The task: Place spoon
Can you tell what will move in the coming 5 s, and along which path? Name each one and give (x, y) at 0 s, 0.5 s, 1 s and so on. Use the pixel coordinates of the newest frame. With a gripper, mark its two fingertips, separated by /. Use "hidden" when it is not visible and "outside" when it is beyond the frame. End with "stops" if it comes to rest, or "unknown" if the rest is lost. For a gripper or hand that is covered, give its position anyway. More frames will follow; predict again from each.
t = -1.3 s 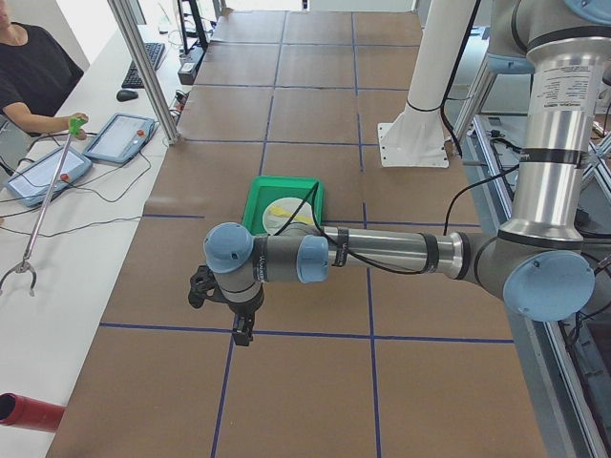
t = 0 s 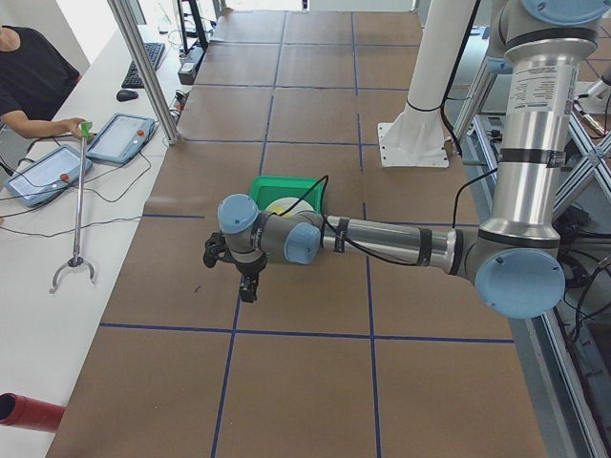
robot's left gripper: (254, 295)/(262, 267) (265, 245)/(269, 222) (268, 224)/(271, 207) (273, 218)/(276, 203) (280, 217)/(283, 202) (285, 216)/(289, 202) (286, 218)/(290, 204) (284, 218)/(288, 207) (285, 217)/(287, 211) (286, 216)/(287, 213) (286, 205)/(287, 202)

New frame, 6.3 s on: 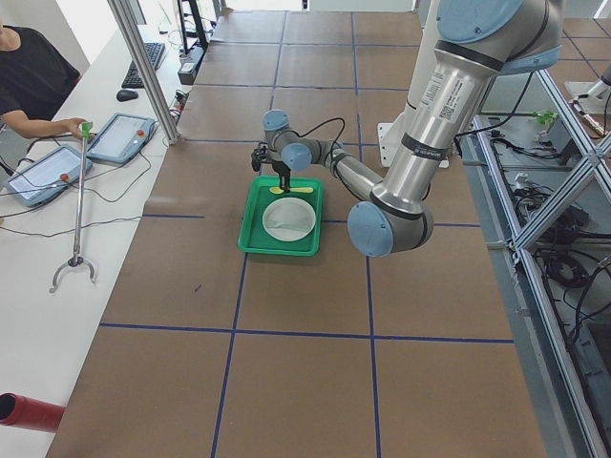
robot's left gripper: (288, 193)/(288, 190) (288, 194)/(288, 190) (280, 192)/(281, 181) (257, 188)/(258, 175) (246, 207)/(249, 193) (250, 217)/(252, 203) (252, 222)/(254, 208) (252, 227)/(254, 212) stops

